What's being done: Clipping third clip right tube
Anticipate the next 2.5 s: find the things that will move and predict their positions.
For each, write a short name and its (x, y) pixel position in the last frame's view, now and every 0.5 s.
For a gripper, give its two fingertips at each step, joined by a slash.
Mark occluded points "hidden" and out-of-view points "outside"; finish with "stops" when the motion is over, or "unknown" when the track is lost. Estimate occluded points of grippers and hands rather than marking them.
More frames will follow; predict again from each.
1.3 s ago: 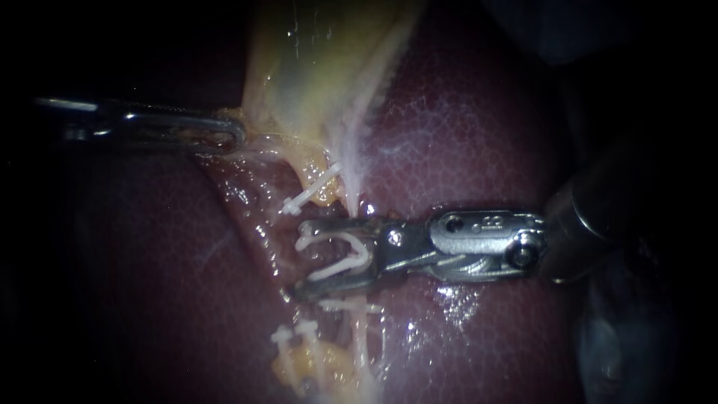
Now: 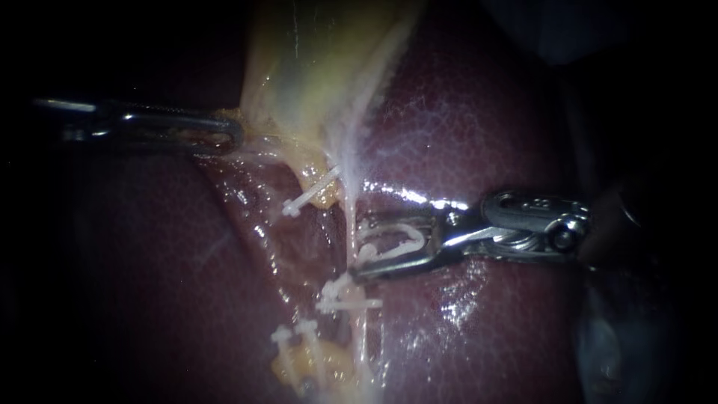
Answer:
white surgical clip: (390, 242) (374, 225) (357, 208) (352, 207) (346, 206) (343, 205)
right clip applier: (358, 224)/(351, 274) (338, 207)/(333, 251) (317, 189)/(315, 229) (311, 191)/(311, 227) (305, 194)/(307, 225) (301, 195)/(304, 223)

